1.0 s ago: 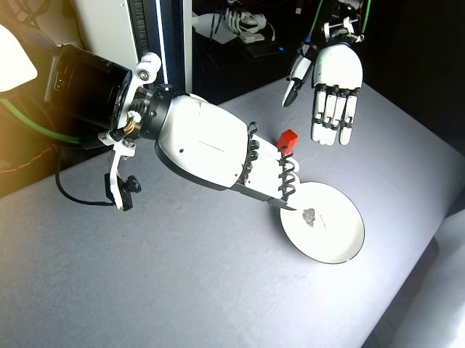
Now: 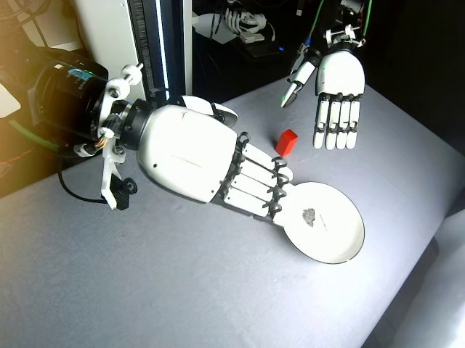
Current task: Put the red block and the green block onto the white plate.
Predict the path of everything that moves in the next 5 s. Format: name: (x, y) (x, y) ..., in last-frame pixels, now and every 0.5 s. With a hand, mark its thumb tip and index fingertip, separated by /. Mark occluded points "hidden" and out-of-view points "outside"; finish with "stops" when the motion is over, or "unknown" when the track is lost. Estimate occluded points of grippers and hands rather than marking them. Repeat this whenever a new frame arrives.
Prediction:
left robot hand: (236, 120)/(291, 176) (224, 141)/(286, 186) (222, 147)/(280, 190) (223, 145)/(280, 185) (225, 143)/(281, 180) (227, 140)/(283, 174) (234, 147)/(286, 188) (238, 157)/(280, 183) (239, 158)/(282, 177) (237, 167)/(273, 188) (236, 168)/(265, 186)
right robot hand: (283, 107)/(318, 147) (277, 120)/(302, 155) (277, 128)/(296, 159) (277, 130)/(296, 159) (277, 130)/(296, 159) (277, 130)/(296, 159) (278, 131)/(296, 159) (280, 131)/(298, 159) stops

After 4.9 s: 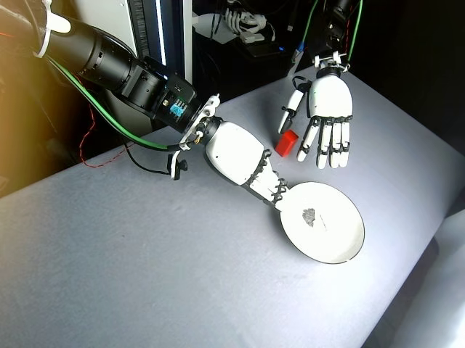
red block: (286, 143) (287, 144) (287, 144) (288, 144) (291, 143) (298, 141) hidden hidden (328, 186) (328, 187) (324, 202)
left robot hand: (236, 168)/(267, 186) (236, 169)/(261, 186) (237, 170)/(256, 184) (237, 170)/(254, 183) (237, 170)/(254, 183) (259, 162)/(278, 175) (291, 170)/(313, 185) (301, 194)/(323, 210) (293, 211)/(315, 227) (289, 215)/(312, 231) (301, 197)/(344, 227)
right robot hand: (280, 133)/(300, 160) (283, 133)/(303, 160) (281, 133)/(302, 160) (283, 133)/(302, 160) (289, 135)/(301, 152) (295, 133)/(305, 150) (308, 142)/(320, 161) (316, 161)/(329, 180) (321, 174)/(334, 190) (324, 176)/(338, 192) (310, 174)/(352, 210)

